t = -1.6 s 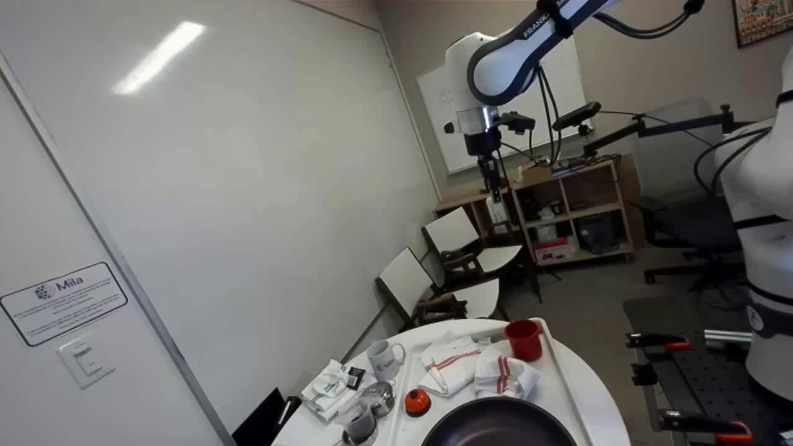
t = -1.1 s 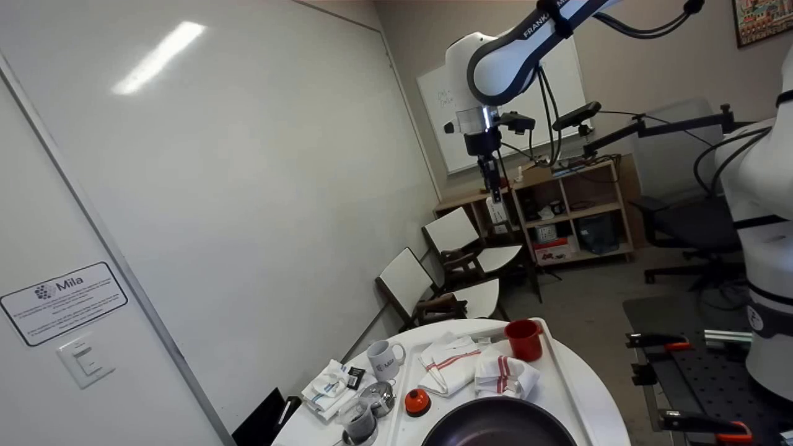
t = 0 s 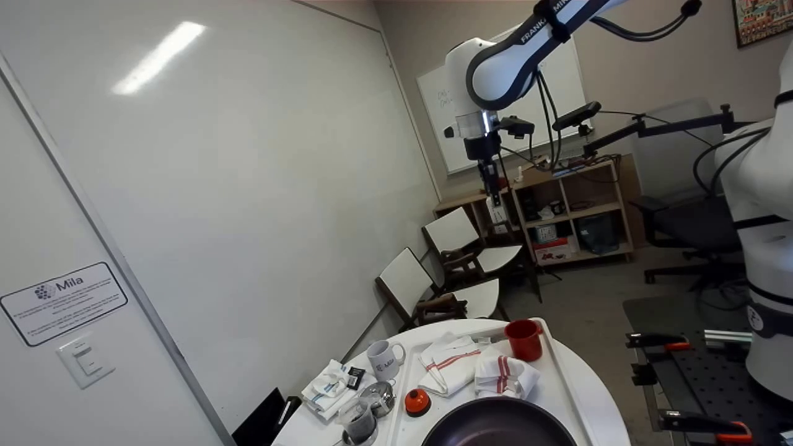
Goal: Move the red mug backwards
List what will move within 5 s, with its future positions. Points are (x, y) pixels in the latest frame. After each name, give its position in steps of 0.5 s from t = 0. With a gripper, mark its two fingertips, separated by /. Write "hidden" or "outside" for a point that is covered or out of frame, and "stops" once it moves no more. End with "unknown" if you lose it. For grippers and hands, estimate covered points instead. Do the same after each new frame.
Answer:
gripper: (490, 194)/(496, 206) (487, 226)/(489, 239) (495, 257)/(492, 269) (501, 277)/(495, 289) (515, 288)/(507, 300) (522, 294)/(513, 307) (522, 295)/(514, 308) (524, 299)/(514, 312) (527, 308)/(517, 322) (533, 313)/(525, 329) (541, 314)/(533, 330)

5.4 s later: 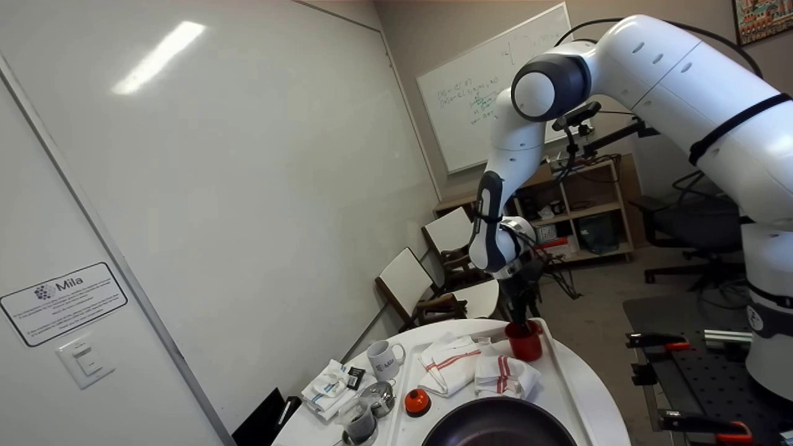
red mug: (524, 339) (524, 339) (526, 341) (526, 335) (521, 314) (503, 300) (481, 296) (456, 299) (435, 311) (433, 312) (425, 316)
gripper: (537, 316)/(529, 332) (534, 325)/(530, 334) (533, 330)/(533, 331) (530, 324)/(529, 325) (526, 300)/(526, 301) (505, 283)/(505, 284) (481, 283)/(481, 284) (455, 283)/(455, 285) (436, 297)/(436, 298) (435, 297)/(435, 299) (426, 301)/(426, 303)

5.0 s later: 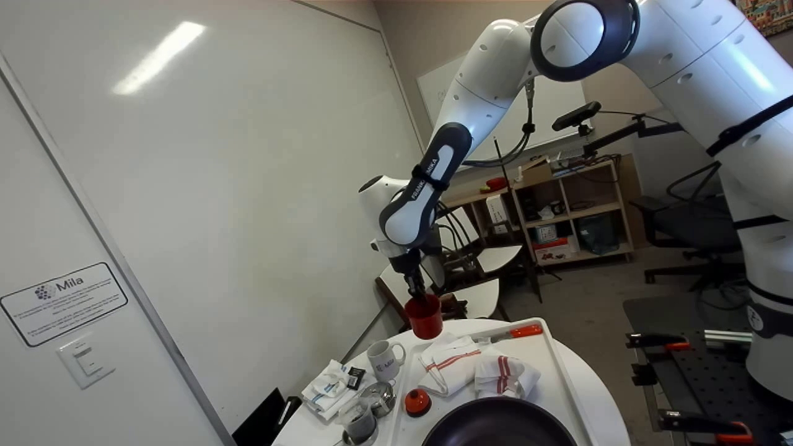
red mug: (425, 316) (398, 331) (383, 349) (382, 367) (383, 384) (393, 396) (401, 407) (404, 413) (407, 417) stops
gripper: (426, 301)/(426, 303) (398, 315)/(398, 317) (382, 333)/(382, 335) (379, 357)/(379, 359) (385, 364)/(385, 366) (397, 379)/(397, 381) (404, 388)/(404, 390) (406, 394)/(406, 396) (409, 397)/(409, 399) stops

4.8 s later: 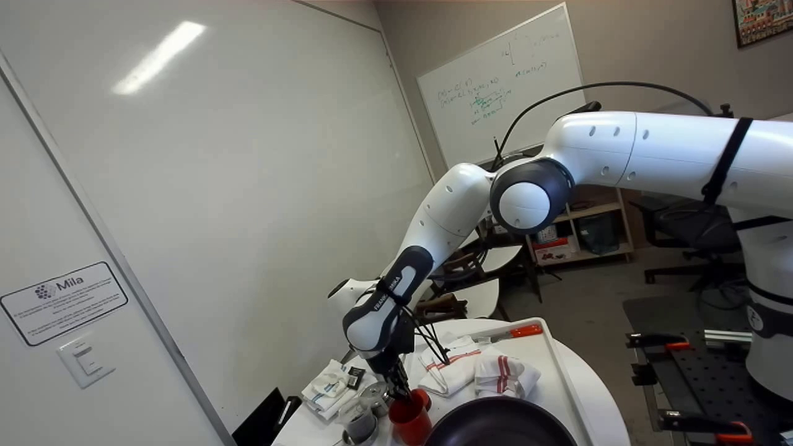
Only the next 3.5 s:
gripper: (413, 399)/(413, 402) (410, 390)/(410, 405) (407, 381)/(406, 405) (391, 365)/(388, 389) (378, 340)/(375, 362) (395, 336)/(391, 358) (427, 330)/(425, 351) (448, 326)/(448, 348)

